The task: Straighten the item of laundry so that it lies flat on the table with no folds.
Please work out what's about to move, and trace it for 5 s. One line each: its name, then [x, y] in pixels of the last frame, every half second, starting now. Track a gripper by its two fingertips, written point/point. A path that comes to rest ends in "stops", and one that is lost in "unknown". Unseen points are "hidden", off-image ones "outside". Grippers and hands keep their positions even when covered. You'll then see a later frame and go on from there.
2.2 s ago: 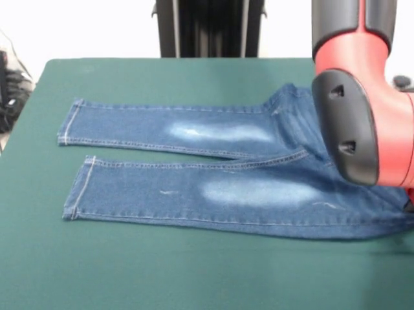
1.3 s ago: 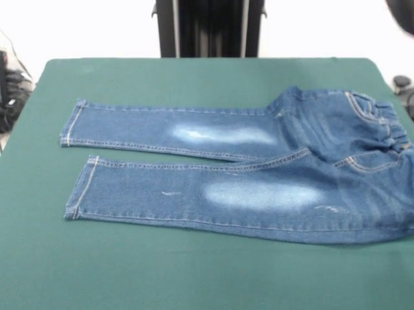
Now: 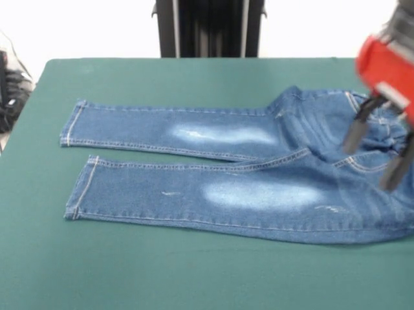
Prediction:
gripper: [388, 183]/[359, 155] [283, 219]/[257, 191] [213, 231]/[187, 205] [153, 245]/[125, 224] [119, 250]/[90, 231] [106, 251]/[78, 233] [98, 242]/[71, 224] [93, 218]/[70, 202] [108, 213]/[86, 200] [115, 229]/[91, 216] [116, 229]/[93, 217]

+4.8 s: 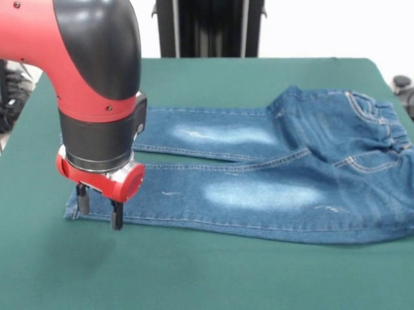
gripper: [113, 229]/[90, 217] [117, 229]/[93, 217] [120, 223]/[97, 212] [121, 220]/[98, 209] [124, 221]/[101, 210] [125, 223]/[103, 211] [122, 222]/[108, 214] [116, 219]/[116, 219] stops

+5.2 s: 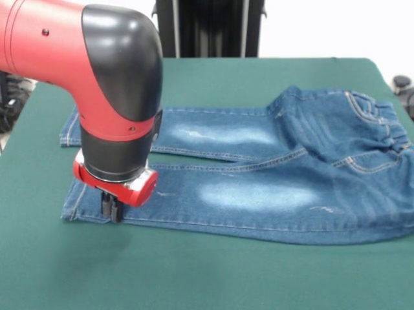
blue denim jeans: [248, 168] [239, 171] [233, 173] stops
gripper: [113, 220]/[113, 220] [96, 231]/[96, 231] [79, 239]/[79, 239] [73, 242]/[51, 228] [46, 240]/[24, 226] [52, 237]/[32, 223] [60, 232]/[40, 218] [60, 233]/[40, 219] [58, 236]/[38, 222] [53, 236]/[53, 236] [52, 237]/[52, 237]

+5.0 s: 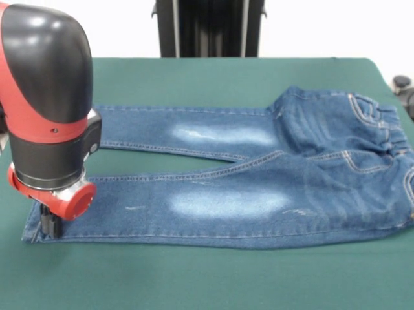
blue denim jeans: [231, 173] [227, 175] [223, 178] stops
gripper: [52, 237]/[52, 237] [42, 250]/[42, 250] [31, 262]/[31, 262] [31, 262]/[31, 262] [34, 268]/[13, 252] [47, 253]/[25, 237] [69, 213]/[47, 198] [74, 191]/[53, 177] [79, 171]/[60, 157] [84, 151]/[66, 138] [81, 141]/[65, 128]

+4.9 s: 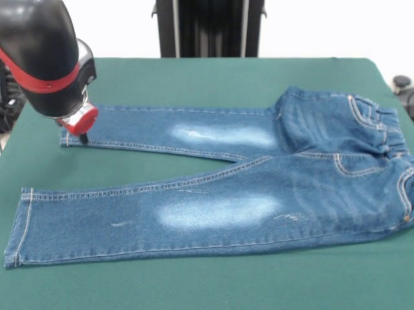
gripper: [83, 142]/[66, 129] [78, 140]/[61, 127] [79, 141]/[63, 127] [76, 138]/[67, 130] [72, 135]/[72, 135] [71, 135]/[71, 135] [68, 135]/[68, 135] [28, 134]/[28, 134] outside outside [3, 133]/[3, 133]

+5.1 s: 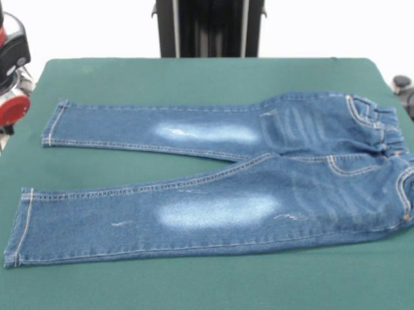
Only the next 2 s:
gripper: [12, 133]/[12, 133] [27, 150]/[27, 150] [58, 159]/[58, 159] [113, 170]/[113, 170] [102, 187]/[102, 187]

